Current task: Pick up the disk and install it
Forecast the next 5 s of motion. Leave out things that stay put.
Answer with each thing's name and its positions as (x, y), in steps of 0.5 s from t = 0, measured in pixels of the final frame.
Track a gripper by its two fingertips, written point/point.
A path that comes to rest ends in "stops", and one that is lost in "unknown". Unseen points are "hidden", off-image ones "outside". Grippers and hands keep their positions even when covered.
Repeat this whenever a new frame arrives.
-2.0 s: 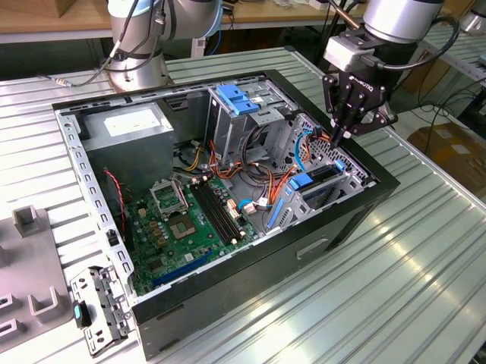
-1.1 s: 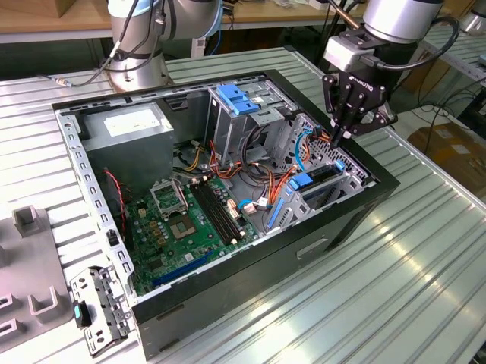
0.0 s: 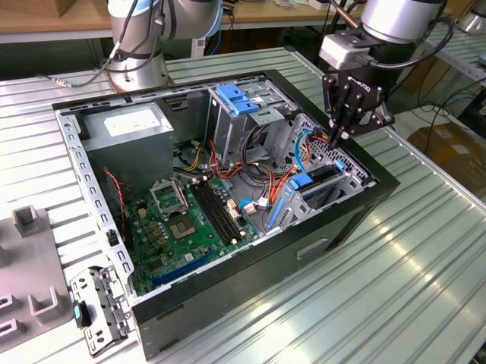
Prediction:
red and yellow power cable: (318, 140) (315, 142) (314, 144) (314, 147) (313, 149) stops
gripper: (334, 141)/(337, 143) (331, 142)/(334, 145) (329, 145)/(332, 148) (331, 151)/(334, 154) (329, 154)/(332, 156) (328, 156)/(330, 159) (327, 157)/(330, 160) stops

